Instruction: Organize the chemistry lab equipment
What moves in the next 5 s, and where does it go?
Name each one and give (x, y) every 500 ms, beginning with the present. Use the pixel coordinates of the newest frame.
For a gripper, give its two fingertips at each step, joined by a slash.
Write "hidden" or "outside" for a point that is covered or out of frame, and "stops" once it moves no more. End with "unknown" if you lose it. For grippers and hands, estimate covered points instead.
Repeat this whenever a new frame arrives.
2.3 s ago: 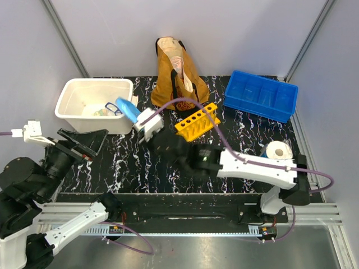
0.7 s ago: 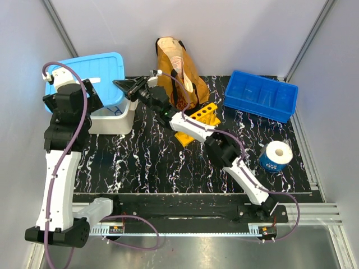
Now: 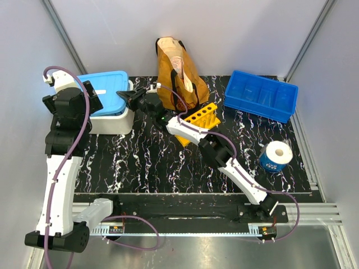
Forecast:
light blue lid: (92, 95) (93, 96) (94, 98) (94, 98) (94, 98) (94, 98) (94, 98) (93, 100) (93, 101) (99, 104) (108, 106)
white plastic bin: (96, 106) (96, 106) (96, 106) (96, 106) (96, 106) (96, 106) (96, 106) (95, 107) (95, 108) (101, 111) (109, 114)
robot's left gripper: (65, 107)/(89, 97) (69, 104)/(92, 95) (79, 110)/(96, 103) (89, 110)/(103, 104) (90, 95)/(104, 89) (96, 96)/(108, 91) (100, 97)/(112, 91) (101, 97)/(113, 92) (103, 103)/(115, 97) (101, 104)/(114, 98) (102, 108)/(114, 103)
robot's right gripper: (118, 93)/(118, 95) (120, 92)/(122, 97) (131, 95)/(141, 104) (128, 88)/(141, 95) (129, 98)/(143, 104) (127, 96)/(139, 102) (125, 98)/(136, 104) (127, 98)/(133, 101) (131, 97)/(133, 97) (138, 98)/(140, 98) (138, 98)/(147, 99)

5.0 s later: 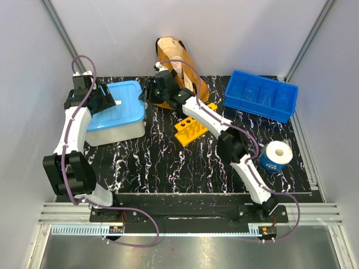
robot's left gripper: (102, 108)/(114, 102) (102, 107)/(114, 101) (103, 107)/(115, 101) (96, 108)/(110, 101) (95, 112)/(109, 105) (74, 123)/(90, 111) (73, 138)/(84, 123) (77, 134)/(84, 119) (77, 135)/(83, 120) (79, 136)/(84, 121) (77, 131)/(81, 121)

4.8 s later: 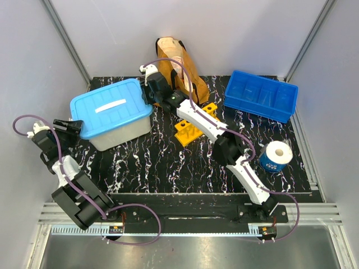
robot's left gripper: (77, 131)/(81, 120) (77, 126)/(83, 118) (77, 122)/(82, 119) (77, 120)/(81, 117) (74, 118)/(85, 112) (75, 111)/(82, 106) (75, 107)/(80, 105) (73, 108)/(84, 102) (76, 102)/(89, 96) (93, 91)/(111, 88) (134, 122)/(148, 129)
robot's right gripper: (143, 96)/(148, 94) (145, 95)/(150, 93) (146, 95)/(150, 93) (145, 95)/(150, 93) (145, 95)/(150, 93) (145, 95)/(150, 93) (145, 95)/(149, 94) (142, 95)/(150, 94) (138, 98)/(152, 95) (153, 96)/(172, 89) (207, 124)/(227, 121)

